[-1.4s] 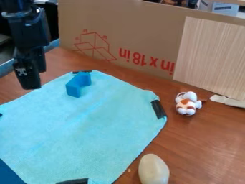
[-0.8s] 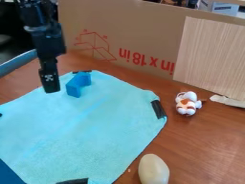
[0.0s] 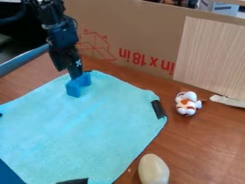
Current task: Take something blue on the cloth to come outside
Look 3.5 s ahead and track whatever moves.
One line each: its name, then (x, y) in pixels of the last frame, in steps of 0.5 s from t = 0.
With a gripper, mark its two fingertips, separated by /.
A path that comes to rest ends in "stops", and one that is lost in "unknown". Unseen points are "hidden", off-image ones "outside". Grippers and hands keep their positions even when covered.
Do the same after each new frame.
blue arch block: (78, 84) (78, 84) (78, 84) (80, 84) (76, 74) (61, 60) (52, 50) (49, 55)
black robot gripper: (77, 78)/(61, 70) (80, 81)/(64, 74) (85, 86)/(69, 79) (82, 82)/(73, 79) (75, 71)/(69, 69) (59, 58)/(52, 56) (51, 48)/(44, 46) (52, 48)/(41, 48)

